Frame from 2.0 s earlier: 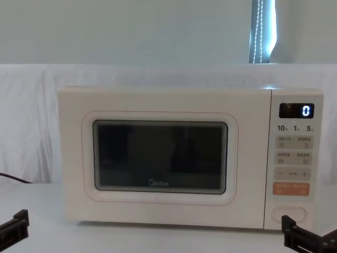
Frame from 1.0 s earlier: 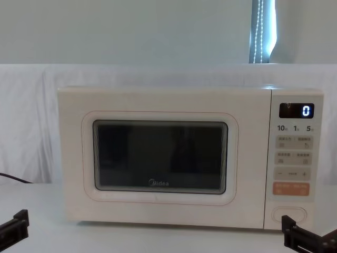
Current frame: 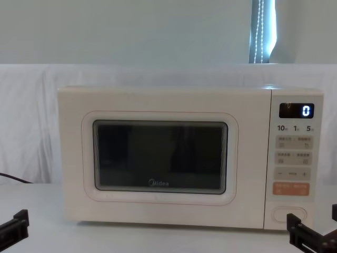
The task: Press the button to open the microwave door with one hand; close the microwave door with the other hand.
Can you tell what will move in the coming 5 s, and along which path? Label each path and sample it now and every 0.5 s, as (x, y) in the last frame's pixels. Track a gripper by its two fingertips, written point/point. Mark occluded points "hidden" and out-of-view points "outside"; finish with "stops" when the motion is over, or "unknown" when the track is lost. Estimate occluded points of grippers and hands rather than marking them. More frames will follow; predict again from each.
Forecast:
right gripper: (290, 219)/(335, 210) (304, 218)/(325, 213) (316, 216)/(322, 215) (326, 210)/(332, 209) (329, 212)/(334, 211) (312, 212)/(317, 211) (298, 214)/(303, 213) (292, 217)/(297, 216) (288, 219)/(293, 219) (288, 218)/(293, 218) (292, 216)/(297, 215)

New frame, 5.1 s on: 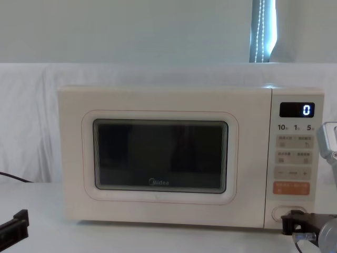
cream microwave door: (164, 157) (164, 157) (164, 157) (167, 161) (142, 172) (87, 175) (67, 174) stops
right gripper: (293, 215)/(298, 215) (292, 215)/(297, 215) (291, 214)/(295, 213) (289, 212)/(294, 211) (289, 212)/(294, 211) (290, 213)/(295, 213) (289, 214)/(294, 214) (304, 202)/(309, 201) outside outside outside

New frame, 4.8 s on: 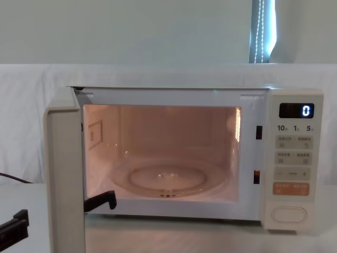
left gripper: (25, 216)/(0, 213) (25, 216)/(0, 213) (25, 216)/(0, 213) (25, 216)/(0, 213) (25, 216)/(0, 213) (23, 216)/(0, 213) (15, 215)/(0, 213) (3, 216)/(0, 215) outside outside outside

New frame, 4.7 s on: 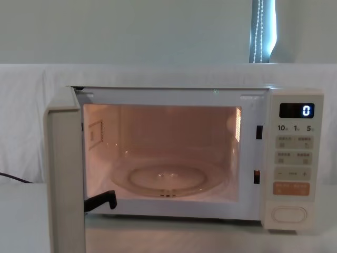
cream microwave door: (67, 174) (77, 174) (87, 175) (113, 173) (147, 171) (162, 168) (164, 165) (166, 162) (166, 160) (165, 158) (164, 158)
left gripper: outside outside (65, 119)/(62, 118) (90, 113)/(87, 112) (131, 108)/(128, 106) (163, 101)/(161, 100) (170, 105)/(167, 104) (177, 108)/(174, 107) (182, 110)/(179, 109) stops

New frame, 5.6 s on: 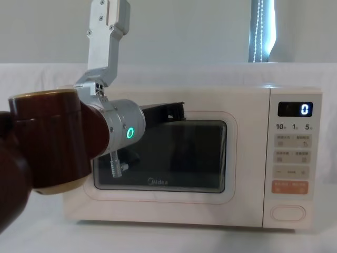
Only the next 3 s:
left gripper: (183, 110)/(180, 109) (164, 105)/(161, 105) (131, 117)/(128, 116) (93, 144)/(89, 143) (55, 177)/(50, 176) (42, 199)/(30, 198) (46, 213)/(14, 214)

